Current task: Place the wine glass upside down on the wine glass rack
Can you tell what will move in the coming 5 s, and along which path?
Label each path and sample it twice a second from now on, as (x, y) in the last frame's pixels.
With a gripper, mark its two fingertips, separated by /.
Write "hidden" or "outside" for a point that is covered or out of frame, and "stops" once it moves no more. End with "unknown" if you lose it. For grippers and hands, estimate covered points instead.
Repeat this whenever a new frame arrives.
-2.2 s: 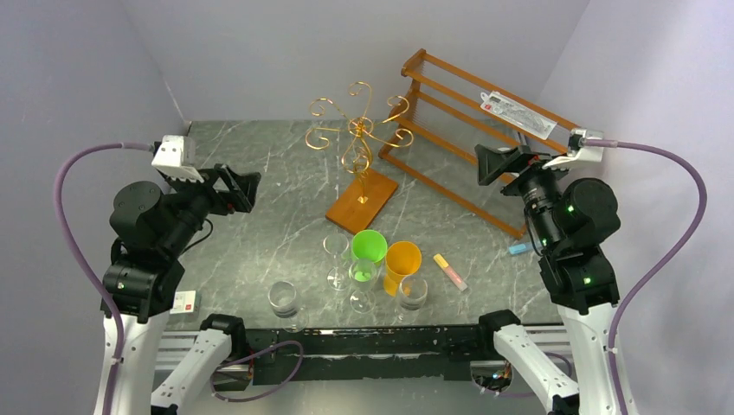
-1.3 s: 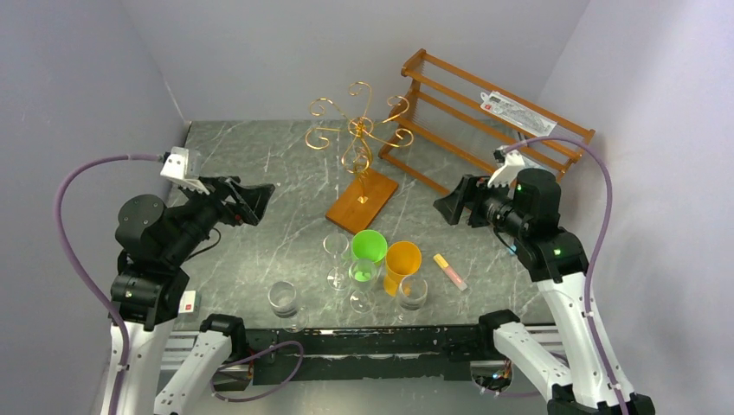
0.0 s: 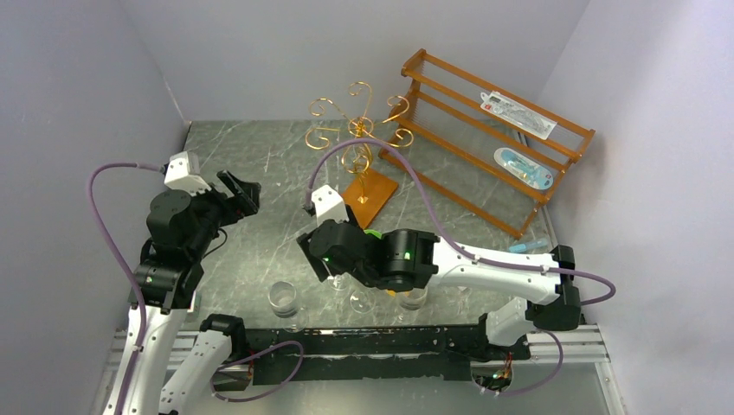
clear wine glass: (336, 260) (336, 260) (335, 254) (319, 224) (305, 214) (296, 205) (285, 196) (280, 196) (275, 190) (272, 175) (280, 163)
green plastic goblet: (368, 252) (368, 252) (370, 249) (383, 235) (383, 223) (382, 222) stops
robot's left gripper: (226, 194)/(257, 185) (218, 198)/(250, 186) (222, 208)/(248, 192) (231, 230)/(244, 203) (240, 235)/(247, 205) (265, 224)/(266, 198) (267, 209)/(260, 185) (263, 190)/(258, 181) (254, 174)/(253, 173) (266, 160)/(267, 160) (286, 162)/(287, 163)
robot's right gripper: (314, 256)/(337, 239) (316, 254)/(330, 243) (321, 251)/(321, 251) (310, 221)/(310, 220) (302, 216)/(302, 216) (303, 213)/(303, 213) (302, 208)/(302, 208) (299, 211)/(299, 211) (294, 226)/(305, 211) (345, 229)/(362, 215) (369, 219)/(390, 216)

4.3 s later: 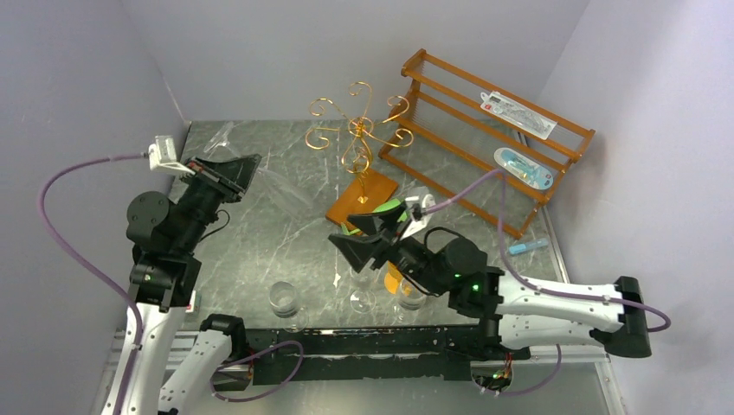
clear wine glass: (270, 179) (277, 167) (286, 154) (302, 150) (318, 147) (323, 143) (325, 142) (324, 141) (320, 139) (315, 142) (316, 146)
robot's left gripper: (256, 156)/(257, 156) (289, 168)/(290, 169) (290, 142)/(291, 143) (316, 136)/(317, 137) (327, 135)/(327, 136) (331, 132)/(331, 133) (333, 131)/(334, 132) (334, 126)/(335, 127) (329, 122)/(329, 123) (323, 125)/(324, 126) (324, 130)/(328, 135)
robot's right gripper: (331, 234)/(347, 217) (367, 217)/(387, 213) (368, 221)/(390, 218) (375, 219)/(396, 216) (375, 220)/(397, 217) (370, 222)/(391, 219) (363, 224)/(384, 219) stops

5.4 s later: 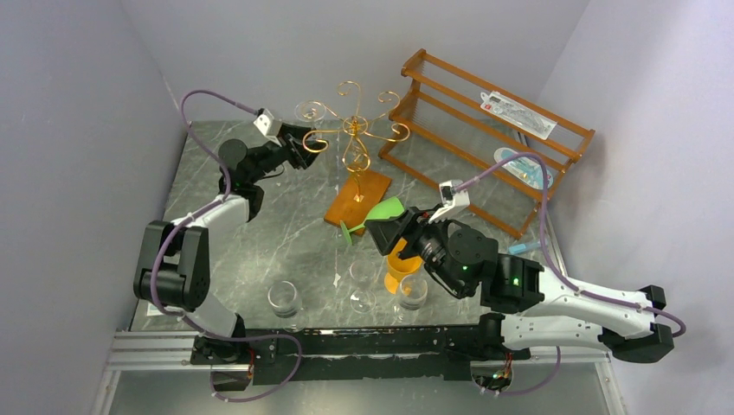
robot's left gripper: (318, 131)/(328, 143) (294, 146)/(313, 156) (258, 164)/(284, 162) (253, 196)/(279, 192) (263, 207)/(287, 205) (267, 214)/(290, 211) stops
robot's right gripper: (368, 221)/(389, 218) (382, 216)/(408, 215) (388, 203)/(422, 204) (404, 186)/(434, 192) (392, 203)/(415, 211) (380, 217)/(393, 222) (380, 208)/(397, 212) (387, 202)/(410, 206) (384, 214)/(404, 215) (386, 194)/(410, 195) (378, 205)/(398, 204)

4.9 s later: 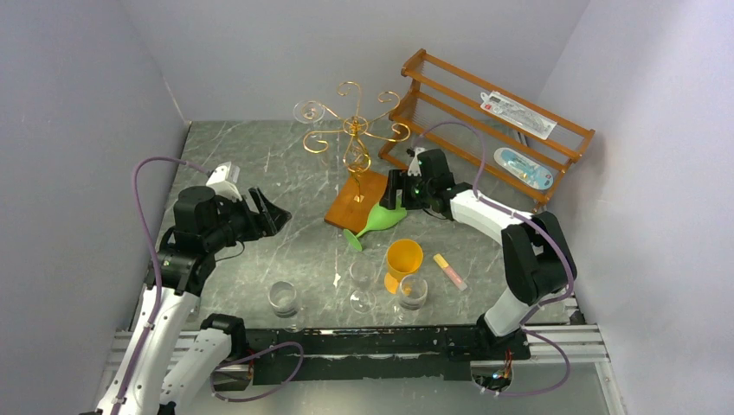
green plastic goblet: (378, 221) (374, 226) (370, 230) (374, 221) (384, 205) (358, 215) (323, 212) (290, 198) (282, 186) (275, 181) (264, 178)
robot's left gripper: (266, 218)/(289, 215) (267, 219)/(290, 215) (267, 220)/(289, 216) (266, 223)/(289, 219) (263, 218)/(288, 210) (258, 216)/(279, 202) (228, 228)/(235, 205) (241, 216)/(237, 191) (256, 186)/(246, 166) (252, 162)/(252, 161) (234, 150)/(235, 149)
robot's right gripper: (381, 202)/(403, 202) (379, 210)/(387, 209) (378, 214)/(380, 214) (379, 203)/(379, 203) (397, 195)/(397, 195) (373, 215)/(373, 215) (334, 223)/(334, 223) (291, 213)/(291, 213) (285, 206)/(285, 206) (283, 208)/(283, 208) (298, 234)/(314, 207)

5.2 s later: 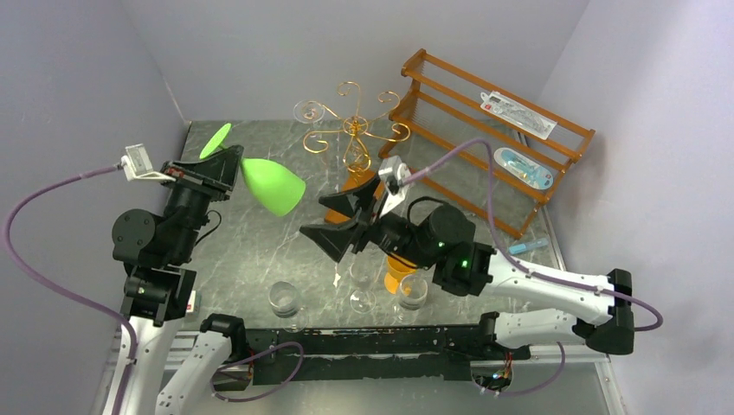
green plastic goblet: (260, 177) (275, 187) (284, 196) (287, 197) (304, 180) (308, 190) (306, 195) (307, 187) (317, 175) (332, 164) (328, 152)
robot's left gripper: (238, 147)/(238, 146) (276, 166)/(277, 167) (286, 179)/(287, 181) (287, 183)/(291, 190) (263, 181)/(284, 206) (275, 189)/(279, 186) (293, 190)/(293, 190) (296, 181)/(296, 180) (313, 163)/(313, 163) (327, 149)/(327, 149) (323, 137)/(323, 136)
robot's right gripper: (302, 226)/(319, 199) (276, 199)/(289, 191) (283, 180)/(293, 184) (287, 183)/(287, 183) (307, 166)/(307, 166) (310, 181)/(310, 181) (306, 188)/(306, 188) (348, 172)/(362, 175) (390, 175)/(402, 179) (401, 176)/(413, 181) (404, 178)/(417, 183)

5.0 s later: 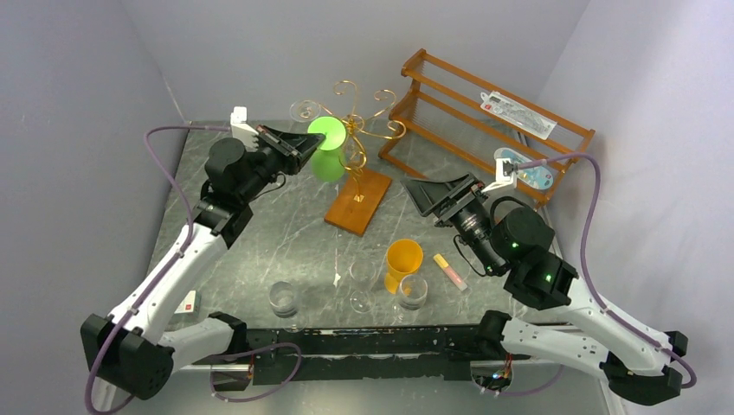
green plastic goblet: (328, 151) (326, 149) (322, 148) (315, 148) (309, 149) (313, 160) (324, 176) (322, 170) stops
orange plastic goblet: (403, 265) (403, 265) (403, 265) (403, 265) (403, 265) (403, 265) (403, 265) (402, 265) (402, 265) (401, 264) (401, 244)
robot's left gripper: (321, 136)/(321, 136) (317, 131)/(317, 131) (319, 133)/(319, 133) (322, 133)/(322, 132) (303, 134)/(303, 134) (311, 147)/(311, 147) (315, 161)/(319, 153) (293, 178)/(310, 165) (281, 189)/(304, 194) (292, 196)/(313, 201) (301, 194)/(320, 201)
robot's right gripper: (405, 178)/(417, 183) (412, 180)/(423, 185) (405, 181)/(416, 187) (407, 181)/(417, 187) (405, 182)/(415, 187) (404, 182)/(414, 187) (402, 183)/(412, 189) (402, 199)/(423, 203) (398, 234)/(426, 233) (416, 255)/(425, 254) (417, 239)/(417, 239)

